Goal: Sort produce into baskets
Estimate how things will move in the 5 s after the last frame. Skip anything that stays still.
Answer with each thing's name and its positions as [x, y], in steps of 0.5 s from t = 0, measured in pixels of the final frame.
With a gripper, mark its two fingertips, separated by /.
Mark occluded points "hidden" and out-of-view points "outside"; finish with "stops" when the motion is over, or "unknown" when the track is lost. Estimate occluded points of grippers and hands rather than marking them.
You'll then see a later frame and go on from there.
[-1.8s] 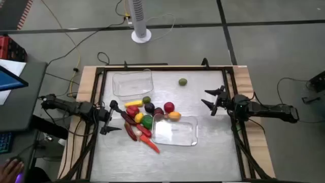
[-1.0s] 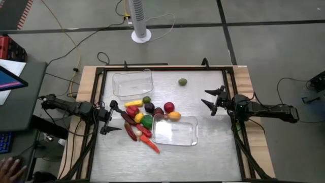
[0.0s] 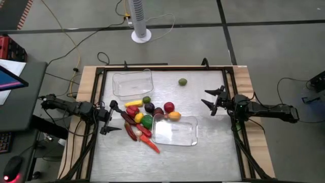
olive-green oval fruit: [183, 82] [183, 82] [183, 82] [183, 82] [183, 82] [183, 82] [183, 82] [183, 82] [183, 83] [176, 86] [156, 86]
robot's left gripper: [127, 115]/[122, 129] [127, 116]/[121, 130] [127, 112]/[123, 123] [126, 102]/[126, 113] [125, 100]/[126, 109] [121, 92]/[124, 103] [119, 88]/[124, 99] [118, 80]/[125, 91] [124, 83]/[130, 94] [128, 85]/[132, 98] [133, 84]/[136, 97]
robot's right gripper: [201, 100]/[205, 91] [201, 100]/[205, 91] [201, 100]/[205, 91] [202, 97]/[206, 89] [204, 94]/[206, 89] [198, 93]/[202, 86] [186, 84]/[192, 76] [178, 81]/[184, 74] [180, 85]/[184, 79] [174, 89]/[177, 84] [145, 85]/[148, 78]

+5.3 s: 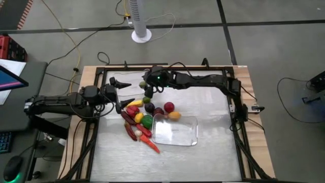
olive-green oval fruit: [143, 85] [133, 90] stops
round red fruit: [169, 107] [169, 107] [169, 107] [169, 107] [167, 104] [163, 96] [148, 85] [141, 81] [146, 83] stops
robot's left gripper: [131, 85]/[135, 98] [133, 91]/[135, 104] [137, 91]/[139, 104] [137, 89]/[140, 103] [136, 87]/[140, 101] [134, 86]/[137, 99] [131, 86]/[134, 100] [130, 88]/[133, 101] [130, 89]/[133, 102] [132, 90]/[135, 103] [134, 90]/[138, 103]
robot's right gripper: [140, 86]/[143, 77] [158, 101]/[160, 91] [170, 106]/[170, 97] [170, 110]/[170, 99] [169, 112]/[168, 102] [163, 101]/[163, 92] [149, 91]/[149, 81] [143, 88]/[144, 77] [156, 101]/[155, 90] [168, 114]/[165, 104] [178, 118]/[176, 108]

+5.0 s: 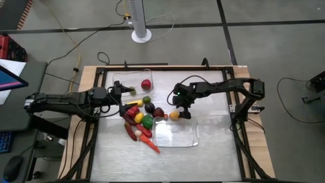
orange mango: [175, 115] [175, 115] [174, 114] [169, 106] [147, 86] [141, 88] [141, 93] stops
robot's left gripper: [134, 90]/[138, 103] [135, 90]/[138, 103] [135, 90]/[138, 103] [134, 90]/[137, 103] [129, 86]/[133, 99] [127, 87]/[131, 100] [129, 93]/[132, 105] [140, 115]/[139, 128] [146, 132]/[143, 146] [147, 136]/[145, 145] [145, 135]/[144, 142]
robot's right gripper: [178, 118]/[176, 108] [177, 119]/[175, 109] [177, 118]/[176, 110] [173, 111]/[173, 104] [146, 89]/[146, 81] [146, 90]/[146, 79] [162, 109]/[160, 99] [166, 104]/[166, 94] stops

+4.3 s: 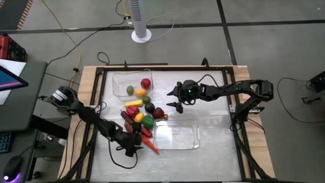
orange carrot: [149, 144] [149, 144] [149, 144] [149, 144] [149, 145] [148, 147] [147, 152] [157, 142] [166, 138] [176, 131] [176, 131]
robot's left gripper: [146, 136]/[144, 147] [147, 135]/[145, 143] [144, 138]/[143, 141] [144, 136]/[143, 143] [147, 134]/[144, 143] [145, 138]/[144, 143] [141, 146]/[139, 151] [155, 132]/[153, 137] [158, 125]/[156, 135] [144, 117]/[144, 126] [148, 111]/[149, 123]
robot's right gripper: [166, 104]/[167, 95] [166, 104]/[167, 94] [166, 104]/[167, 95] [166, 104]/[167, 95] [166, 104]/[167, 95] [166, 104]/[167, 95] [167, 104]/[168, 95] [172, 98]/[173, 88] stops

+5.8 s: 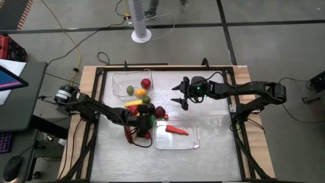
orange carrot: [176, 131] [176, 131] [176, 131] [178, 130] [178, 130] [178, 130] [180, 130] [182, 129] [182, 130] [184, 134] [184, 134]
green bell pepper: [150, 120] [147, 115] [159, 121] [162, 141] [164, 138] [164, 138] [166, 136] stops
long red pepper: [144, 132] [144, 132] [144, 132] [144, 132] [144, 132] [144, 132] [147, 128] [150, 124] [171, 125] [180, 127] [180, 127]
robot's left gripper: [151, 115]/[151, 127] [149, 110]/[149, 121] [162, 115]/[161, 128] [155, 113]/[154, 127] [141, 120]/[140, 133] [144, 124]/[142, 134] [141, 124]/[141, 128] [148, 122]/[148, 126] [168, 123]/[167, 130] [158, 115]/[157, 125] [141, 118]/[141, 127]

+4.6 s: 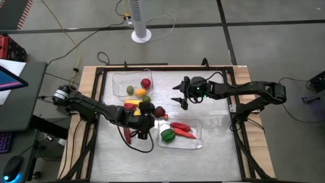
white garlic bulb: [134, 133] hidden hidden hidden [140, 130] [156, 126] [173, 125] [177, 125] stops
robot's left gripper: [154, 114]/[154, 124] [137, 122]/[137, 131] [135, 126]/[133, 135] [134, 128]/[133, 134] [137, 127]/[136, 131] [159, 122]/[159, 128] [160, 118]/[159, 130] [131, 127]/[130, 137] [129, 130]/[126, 139] [131, 130]/[128, 141] [130, 132]/[125, 142]

